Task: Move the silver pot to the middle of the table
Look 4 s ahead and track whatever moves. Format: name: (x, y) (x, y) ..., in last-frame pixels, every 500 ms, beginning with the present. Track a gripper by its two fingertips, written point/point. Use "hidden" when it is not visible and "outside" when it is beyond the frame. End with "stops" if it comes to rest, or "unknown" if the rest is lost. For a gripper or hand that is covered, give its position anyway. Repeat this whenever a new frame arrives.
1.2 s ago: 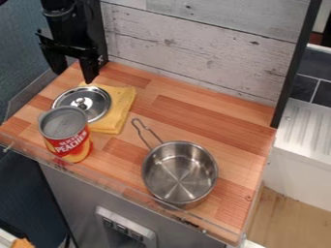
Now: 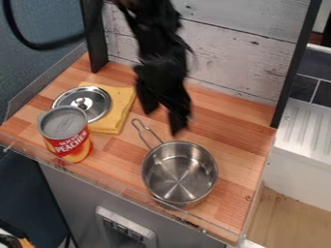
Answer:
silver pot: (178, 172) (178, 172) (178, 172) (176, 170) (180, 157) (191, 129) (194, 107) (183, 104) (185, 106)
black robot gripper: (148, 114)/(174, 136) (191, 147)/(220, 175) (196, 169)/(225, 200) (191, 182)/(208, 202) (199, 173)/(207, 182) (210, 141)/(217, 147) (214, 115)/(221, 120) (204, 109)/(216, 116) (202, 100)/(226, 110)

